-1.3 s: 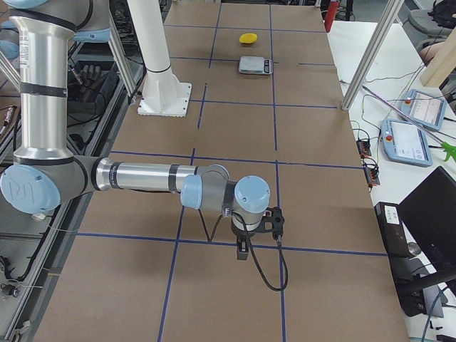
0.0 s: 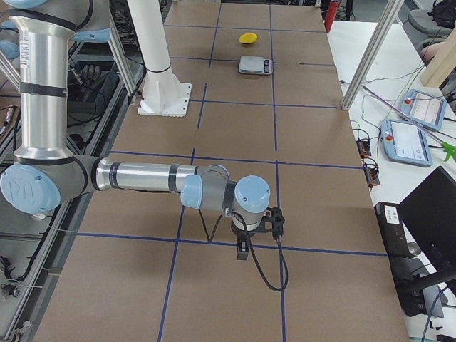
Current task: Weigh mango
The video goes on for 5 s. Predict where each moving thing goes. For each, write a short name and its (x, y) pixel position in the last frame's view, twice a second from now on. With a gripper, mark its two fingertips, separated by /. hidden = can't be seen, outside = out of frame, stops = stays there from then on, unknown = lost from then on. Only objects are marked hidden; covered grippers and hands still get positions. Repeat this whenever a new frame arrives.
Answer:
yellow mango: (248, 38) (248, 38) (248, 38) (248, 39) (252, 43) (255, 47) (252, 56) (249, 60) stops
right gripper: outside outside outside (253, 42)/(253, 38) (256, 46)/(256, 42) (259, 51)/(259, 46) (256, 58)/(256, 54) (255, 60)/(255, 56) outside outside outside

